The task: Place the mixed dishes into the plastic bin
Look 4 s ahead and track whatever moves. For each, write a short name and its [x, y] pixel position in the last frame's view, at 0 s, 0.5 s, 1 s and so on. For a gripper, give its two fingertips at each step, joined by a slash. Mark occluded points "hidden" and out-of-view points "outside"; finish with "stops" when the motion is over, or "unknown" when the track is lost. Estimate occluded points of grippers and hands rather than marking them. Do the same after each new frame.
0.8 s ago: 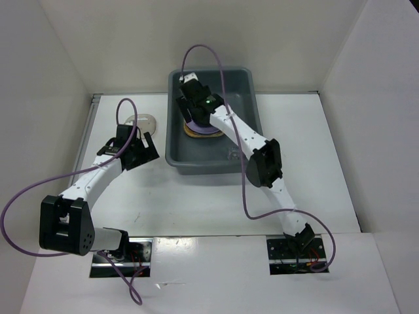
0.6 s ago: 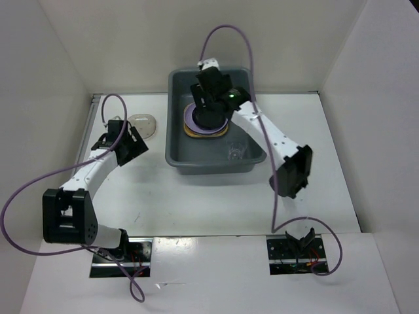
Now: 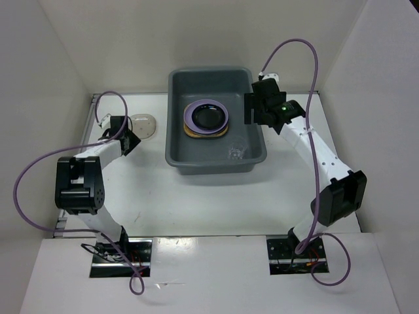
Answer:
clear glass plate: [141, 126] [141, 126] [145, 124] [129, 77] [207, 94] [212, 104] [209, 114] stops
robot's left gripper: [130, 148]/[136, 141] [128, 141]/[133, 134] [132, 134]/[132, 134] [114, 91]/[114, 91] [188, 96]/[188, 96] [196, 104]/[196, 104] [192, 113]/[199, 109] [180, 102]/[197, 93] [131, 127]/[151, 117]
robot's right gripper: [252, 117]/[274, 117] [254, 124]/[276, 123] [255, 125]/[277, 125] [254, 129]/[276, 127] [259, 122]/[282, 123] [263, 126]/[285, 129] [263, 126]/[285, 129] [264, 126]/[287, 130] [278, 137]/[301, 145]

